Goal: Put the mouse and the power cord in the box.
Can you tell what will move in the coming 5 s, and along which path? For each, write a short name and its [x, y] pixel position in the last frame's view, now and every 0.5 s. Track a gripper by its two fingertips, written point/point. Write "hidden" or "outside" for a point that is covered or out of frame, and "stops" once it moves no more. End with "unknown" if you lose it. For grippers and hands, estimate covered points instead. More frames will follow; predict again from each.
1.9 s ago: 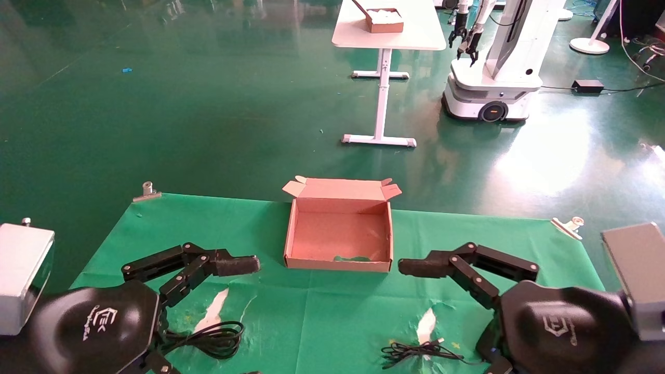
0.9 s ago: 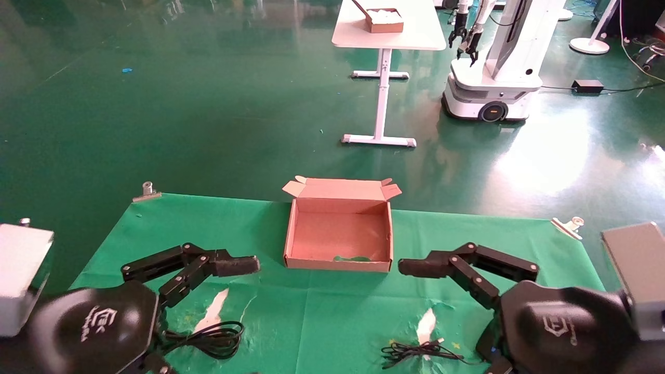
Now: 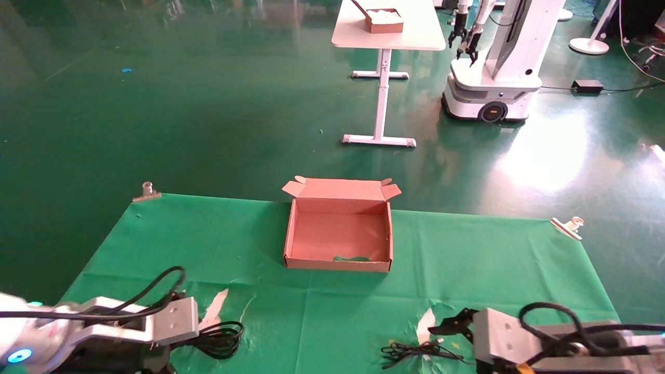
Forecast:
black coiled power cord: [187, 343] [187, 343] [187, 343] [187, 343] [187, 343] [187, 343] [187, 343] [187, 340] [188, 335] [188, 331] [191, 294]
black wired mouse: hidden hidden [498, 343] [498, 343] [498, 343] [498, 343] [498, 343] [498, 343] [498, 343] [498, 343] [504, 327]
robot's left gripper: outside/[200, 328] [193, 354]/[194, 310] [187, 351]/[187, 309] [190, 354]/[189, 312] [190, 354]/[190, 312] [190, 354]/[190, 312] [190, 353]/[190, 313] [192, 349]/[191, 317] [194, 341]/[193, 325] [194, 336]/[194, 329] [194, 306]/[194, 299]
robot's right gripper: outside/[435, 333] outside/[438, 329] outside/[444, 333] outside/[453, 331] [431, 357]/[431, 311] [420, 352]/[420, 309] [421, 352]/[421, 310] [419, 349]/[419, 313] [417, 340]/[417, 322] [418, 330]/[418, 325] [446, 284]/[447, 281]

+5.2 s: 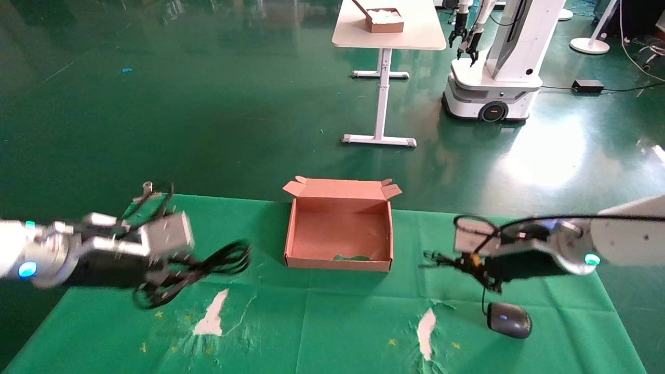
black coiled power cord: [192, 273] [322, 223] [334, 226] [337, 234] [341, 242] [343, 247] stops
black wired mouse: [508, 319] [484, 251] [525, 253] [508, 248] [468, 238] [423, 231] [365, 232] [351, 240] stops
robot's left gripper: [213, 280]/[212, 274] [315, 230]/[314, 224] [333, 229]/[333, 224] [332, 231]/[332, 223] [283, 205]/[279, 186] [206, 206]/[195, 174] [203, 211]/[190, 174] stops
robot's right gripper: [456, 260]/[457, 257] [488, 197]/[489, 194] [523, 180]/[524, 177] [505, 183]/[506, 180] [474, 169]/[475, 165] [407, 155]/[407, 151] [348, 167]/[348, 164] [339, 192]/[338, 189] [344, 193]/[343, 190] [345, 200]/[341, 188] [342, 242]/[340, 212]

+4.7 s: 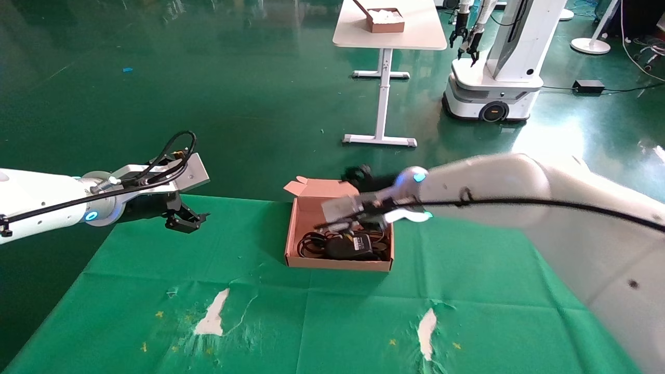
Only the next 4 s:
robot's left gripper: [202, 212]/[188, 175] [202, 212]/[188, 175] [208, 223]/[194, 187] [239, 269]/[224, 233] [269, 302]/[254, 261] [280, 328]/[269, 272] [253, 368]/[252, 278] outside/[246, 280] [250, 373]/[249, 279]
robot's right gripper: [345, 214]/[340, 196] [339, 262]/[342, 225] [338, 287]/[351, 240] [359, 306]/[374, 247] [400, 351]/[407, 265] [405, 358]/[411, 268] stops

